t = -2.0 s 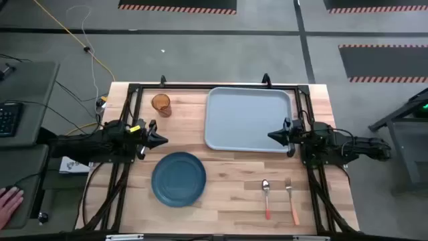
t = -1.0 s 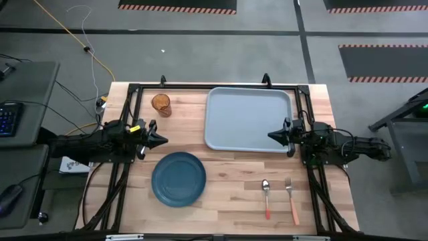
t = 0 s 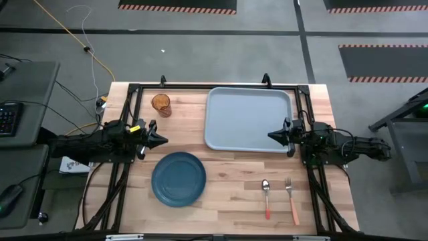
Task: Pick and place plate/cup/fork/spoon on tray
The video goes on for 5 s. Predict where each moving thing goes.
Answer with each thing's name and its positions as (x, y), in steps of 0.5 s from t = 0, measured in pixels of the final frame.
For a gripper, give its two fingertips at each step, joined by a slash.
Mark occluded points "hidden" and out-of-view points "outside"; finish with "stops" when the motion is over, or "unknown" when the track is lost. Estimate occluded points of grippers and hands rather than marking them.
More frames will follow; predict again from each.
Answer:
robot's right gripper: (268, 135)/(268, 135) (268, 135)/(268, 135) (268, 135)/(268, 135) (268, 135)/(268, 135) (268, 135)/(268, 135) (268, 135)/(268, 135) (268, 135)/(268, 135) (268, 135)/(268, 135) (300, 101)/(300, 101) (280, 157)/(281, 155) (290, 176)/(296, 175)

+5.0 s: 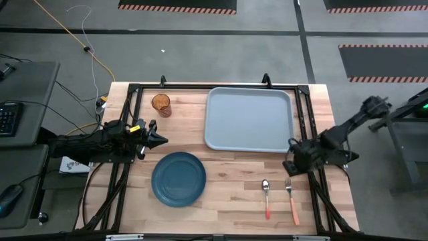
fork with peach handle: (292, 202) (292, 202) (292, 202) (294, 199) (268, 167) (272, 133) (281, 120) stops
robot's right gripper: (290, 176)/(296, 175) (289, 196)/(296, 196) (288, 199)/(294, 198) (292, 195)/(292, 195) (267, 180)/(267, 180) (272, 121)/(272, 121) (282, 118)/(282, 118) (279, 119)/(279, 119) (278, 118)/(279, 118) (277, 119)/(280, 118) (261, 107)/(265, 107)

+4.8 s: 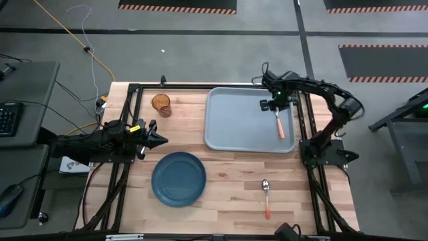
dark teal plate: (179, 179) (179, 179) (179, 179) (178, 179) (177, 179) (178, 183) (202, 168) (241, 131) (251, 121) (250, 120) (247, 120)
robot's right gripper: (274, 112)/(278, 111) (232, 136)/(235, 136) (212, 168)/(216, 168) (203, 173)/(207, 172) (201, 173)/(205, 173) (202, 173)/(203, 173) (221, 158)/(221, 158) (266, 132)/(266, 132) (276, 129)/(276, 129) (272, 129)/(272, 129) (269, 129)/(269, 129)

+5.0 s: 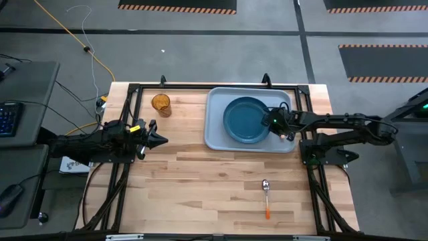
spoon with orange handle: (267, 199) (267, 199) (267, 199) (267, 199) (267, 199) (267, 199) (266, 195) (265, 190) (244, 181) (217, 158) (205, 134)
robot's left gripper: (168, 141)/(168, 141) (168, 141)/(168, 141) (168, 141)/(168, 141) (168, 141)/(168, 141) (168, 141)/(168, 141) (168, 141)/(168, 141) (168, 141)/(168, 141) (168, 141)/(168, 141) (167, 140)/(167, 140) (161, 126)/(161, 126) (179, 122)/(177, 124)
robot's right gripper: (269, 129)/(269, 129) (266, 126)/(270, 129) (267, 124)/(274, 125) (271, 181)/(279, 180) (264, 197)/(274, 197) (265, 194)/(273, 194) (268, 193)/(271, 193) (267, 189)/(267, 189) (245, 178)/(245, 178) (208, 156)/(208, 156) (205, 129)/(205, 129)

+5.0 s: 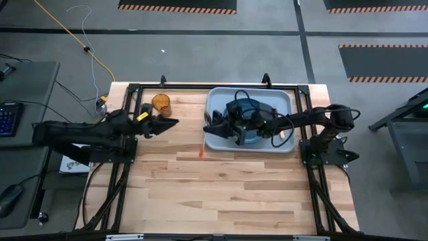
spoon with orange handle: (205, 134) (203, 125) (206, 116) (207, 114) (209, 110) (211, 107) (218, 106) (230, 106) (243, 107) (256, 107) (270, 108)
robot's left gripper: (179, 122)/(177, 124) (209, 131)/(203, 134) (211, 136)/(207, 138) (210, 134)/(210, 134) (195, 115)/(195, 115) (212, 119)/(212, 119) (219, 126)/(219, 126) (219, 125)/(219, 126) (203, 105)/(204, 107) (201, 103)/(203, 105) (200, 100)/(202, 102)
robot's right gripper: (205, 129)/(205, 129) (205, 119)/(205, 119) (207, 112)/(207, 112) (208, 111)/(208, 111) (217, 102)/(216, 100) (211, 107)/(213, 103) (211, 104)/(213, 101) (215, 106)/(215, 106) (271, 117)/(271, 117) (278, 110)/(278, 110) (278, 99)/(278, 99)

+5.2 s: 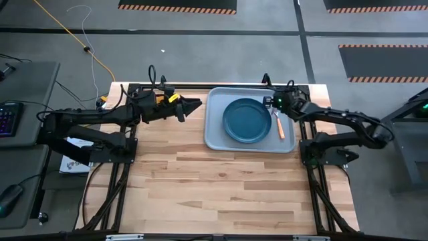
spoon with orange handle: (275, 108) (275, 106) (275, 105) (275, 104) (276, 106) (278, 116) (276, 123) stops
robot's right gripper: (274, 97)/(274, 97) (275, 94)/(275, 94) (274, 90)/(274, 90) (273, 89)/(273, 89) (274, 88)/(274, 88) (273, 101)/(273, 101) (272, 123)/(272, 123) (274, 123)/(274, 123) (274, 120)/(275, 120) (273, 115)/(277, 116) (278, 114)/(281, 114)

